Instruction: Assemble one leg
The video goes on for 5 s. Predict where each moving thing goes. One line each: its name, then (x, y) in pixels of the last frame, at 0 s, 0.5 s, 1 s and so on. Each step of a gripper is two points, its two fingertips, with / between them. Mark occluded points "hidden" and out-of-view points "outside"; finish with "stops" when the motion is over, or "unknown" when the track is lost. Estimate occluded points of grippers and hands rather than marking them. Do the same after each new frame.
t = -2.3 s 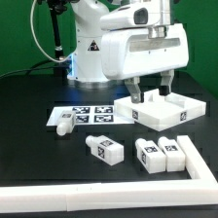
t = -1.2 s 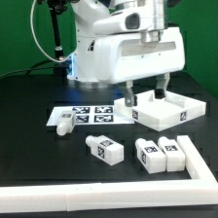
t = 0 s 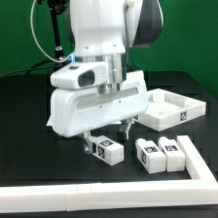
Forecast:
white table leg: (106, 150) (100, 149) (84, 143) (37, 120) (29, 119) (11, 123) (14, 127) stops
gripper: (93, 151)/(119, 142) (97, 155)/(119, 147) (81, 150)/(93, 146) (23, 117)/(37, 115) (20, 120)/(34, 118) (4, 127)/(18, 125) (0, 130)/(25, 126) (16, 118)/(51, 112) (88, 125)/(125, 120) (89, 126)/(126, 120) (122, 144)/(156, 137)

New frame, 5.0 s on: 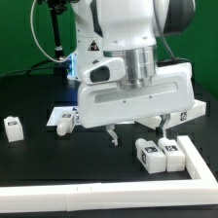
white table leg: (151, 156) (151, 156) (151, 156) (151, 156) (151, 156) (150, 156) (149, 157) (123, 146) (102, 137) (94, 132) (84, 127)
white table leg: (172, 154) (172, 154) (172, 154) (172, 154) (174, 155) (176, 157) stops
gripper: (122, 144)/(156, 137) (122, 143)/(156, 137) (123, 148)/(157, 141) (118, 147)/(152, 140) (121, 150)/(154, 143) (128, 149)/(155, 143) (135, 148)/(149, 144) (113, 138)/(127, 136) (89, 125)/(103, 123) (68, 124)/(83, 122) (58, 116)/(72, 115)

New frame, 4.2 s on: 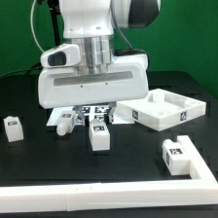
white table leg: (99, 135) (90, 130) (80, 125) (67, 119) (50, 112) (43, 114) (36, 115) (39, 119) stops
gripper: (89, 125)/(103, 123) (53, 122)/(68, 121) (70, 113)/(84, 112) (61, 112)/(75, 111) (45, 103)/(58, 102) (34, 105)/(47, 104) (30, 108)/(42, 108) (33, 112)/(45, 111) (36, 105)/(63, 103) (81, 105)/(112, 104) (105, 108)/(138, 107)

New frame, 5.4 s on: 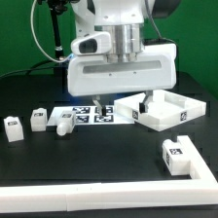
white table leg: (176, 157) (176, 157) (176, 157) (175, 158) (166, 160) (151, 162) (136, 163) (136, 163) (138, 163) (126, 147) (110, 122)
gripper: (107, 115)/(139, 112) (144, 136)/(181, 130) (142, 142)/(178, 137) (140, 153)/(176, 148) (130, 155)/(166, 150) (91, 158)/(128, 153) (100, 157)/(138, 152) (119, 162)/(155, 157) (125, 162)/(146, 159) (113, 140)/(128, 138) (102, 120)/(116, 119)

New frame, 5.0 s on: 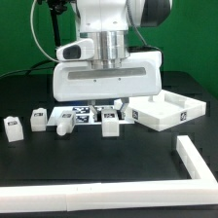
white table leg: (110, 122) (98, 120) (89, 124) (92, 125) stops
white square tabletop: (160, 109) (160, 109) (160, 109) (160, 109) (160, 109) (160, 109) (160, 109) (160, 109) (160, 109) (162, 110) (167, 109)
gripper: (102, 120)/(116, 119) (91, 118)/(104, 117) (83, 123)/(96, 123) (86, 123)/(98, 123) (91, 106)/(119, 105) (126, 95)/(153, 92) (128, 100)/(153, 96) (127, 101)/(152, 97) (133, 119)/(156, 114) (138, 119)/(151, 116) (143, 117)/(145, 117)

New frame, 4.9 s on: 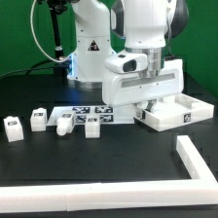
white square tabletop: (170, 111) (155, 100) (141, 90) (141, 99) (140, 108) (123, 118) (126, 127) (129, 143) (136, 151) (142, 160) (143, 165)
gripper: (144, 118)/(146, 117) (115, 102)/(118, 102) (106, 95)/(109, 94) (102, 108)/(104, 108) (101, 110)/(104, 110) (78, 118)/(81, 118) (80, 125)/(83, 125) (79, 144)/(83, 144) (80, 146)/(83, 146) (93, 166)/(96, 166) (92, 166)/(96, 166)

